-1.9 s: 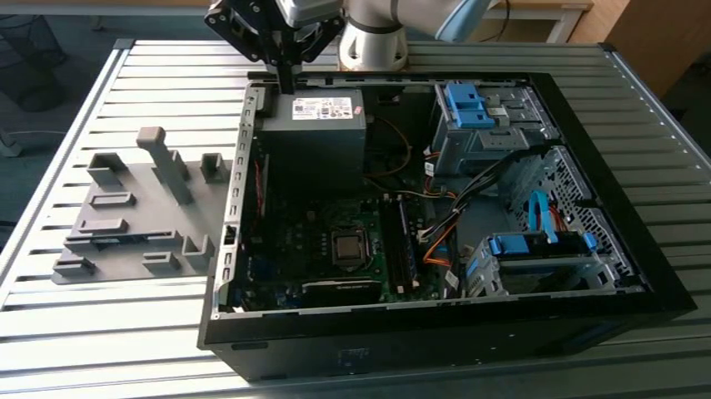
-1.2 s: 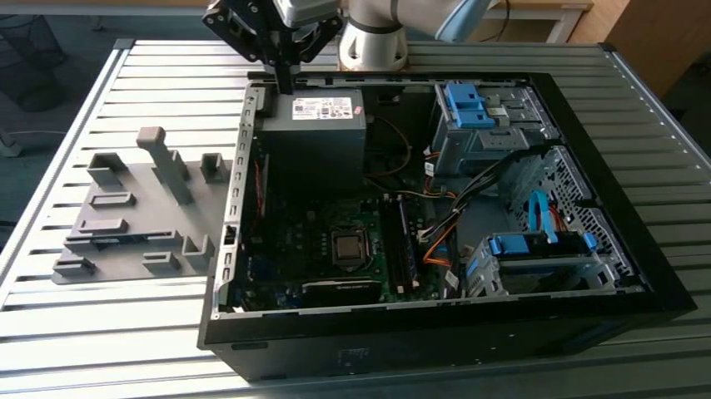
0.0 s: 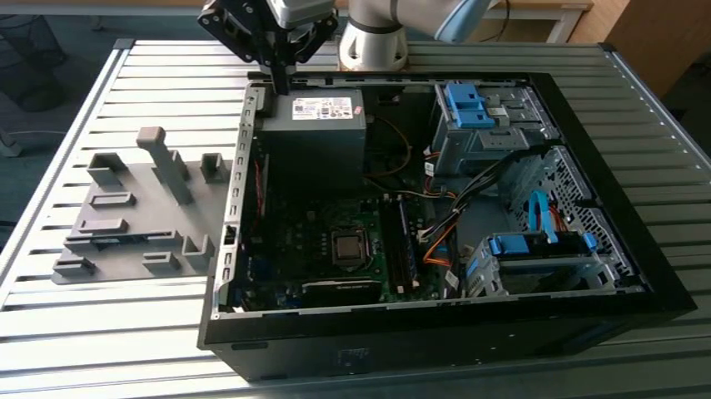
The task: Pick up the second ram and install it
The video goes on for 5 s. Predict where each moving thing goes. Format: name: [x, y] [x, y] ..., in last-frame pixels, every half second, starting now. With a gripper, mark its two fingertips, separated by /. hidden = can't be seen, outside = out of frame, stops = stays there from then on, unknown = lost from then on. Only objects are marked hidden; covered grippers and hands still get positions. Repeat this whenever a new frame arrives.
gripper: [285, 95]/[285, 95] [283, 95]/[282, 95] [280, 95]/[279, 95] [277, 95]/[277, 95] [276, 95]/[275, 95] [274, 96]/[273, 96] [272, 96]/[272, 96] stops

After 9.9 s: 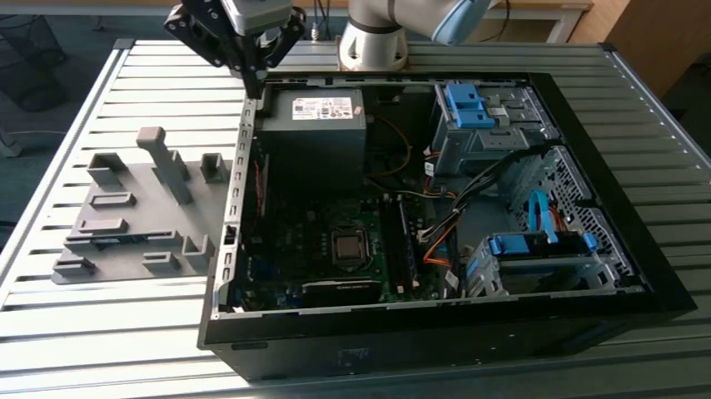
gripper: [258, 98]/[257, 98] [256, 99]/[256, 99] [255, 99]/[254, 99] [253, 99]/[253, 99] [251, 99]/[251, 99] [249, 99]/[249, 99] [248, 100]/[247, 100] [246, 100]/[246, 100] stops

